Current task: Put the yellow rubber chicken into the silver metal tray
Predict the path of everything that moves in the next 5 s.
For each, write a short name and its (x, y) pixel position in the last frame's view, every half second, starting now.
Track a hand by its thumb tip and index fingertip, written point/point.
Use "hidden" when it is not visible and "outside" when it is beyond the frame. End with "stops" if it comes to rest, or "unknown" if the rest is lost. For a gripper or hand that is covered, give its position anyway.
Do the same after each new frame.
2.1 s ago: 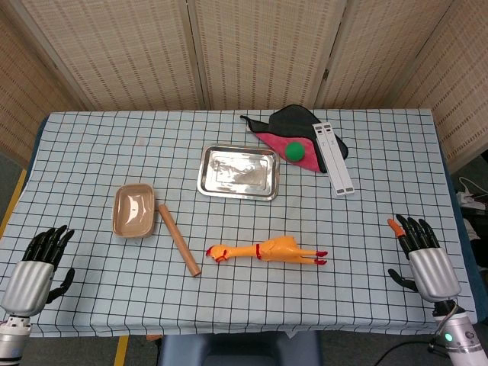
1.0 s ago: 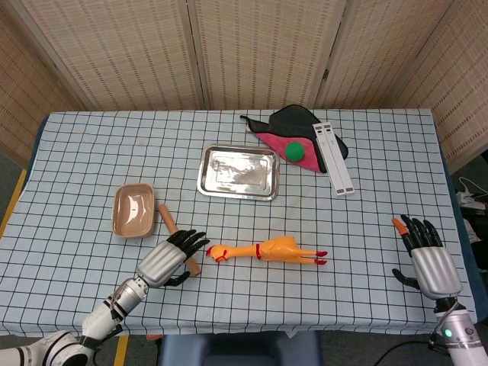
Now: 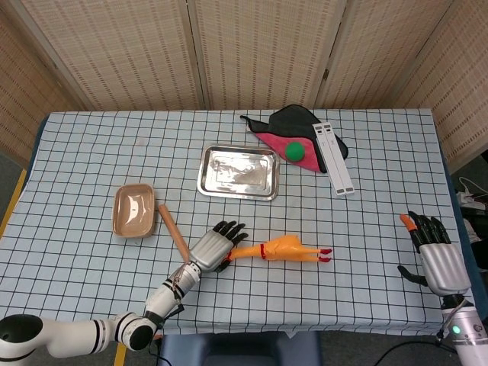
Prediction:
yellow rubber chicken: (274, 250) (276, 249) (276, 249) (276, 249) (276, 250) (275, 250) (273, 249) (257, 232) (245, 224) (238, 226) (235, 230)
left robot hand: (230, 260)/(247, 235) (232, 259)/(250, 233) (236, 261)/(254, 232) (239, 257)/(253, 232) (241, 252)/(251, 235) (238, 250)/(247, 237) (234, 252)/(242, 239) (214, 240)/(223, 227) (202, 233)/(210, 221) (196, 234)/(204, 221) (193, 234)/(201, 222)
right robot hand: (399, 267)/(401, 216) (399, 267)/(401, 216) (400, 268)/(403, 216) (402, 267)/(404, 216) (402, 268)/(405, 216) (399, 270)/(402, 218) (395, 274)/(397, 221) (344, 273)/(337, 217) (289, 255)/(277, 199) (249, 243)/(240, 209) (240, 243)/(235, 215)

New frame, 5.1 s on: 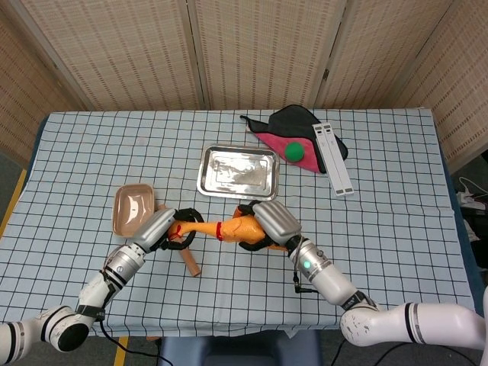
yellow rubber chicken: (234, 230) (230, 229) (228, 223) (233, 233) (228, 231) (223, 217) (231, 201) (242, 188) (236, 179) (235, 179) (233, 183)
left robot hand: (193, 234)/(201, 223) (187, 230)/(194, 220) (182, 231)/(189, 219) (188, 238)/(194, 226) (185, 232)/(191, 221) (179, 223)/(184, 212) (189, 208)/(194, 197) (204, 196)/(206, 185) (202, 188)/(204, 177) (210, 185)/(210, 156) (172, 215)/(175, 178)
right robot hand: (239, 243)/(235, 216) (246, 249)/(233, 213) (253, 253)/(236, 197) (245, 246)/(238, 216) (240, 246)/(234, 215) (256, 246)/(247, 183) (329, 269)/(321, 206) (377, 281)/(378, 223) (390, 273)/(394, 215) (390, 275)/(395, 216) (390, 280)/(390, 223)

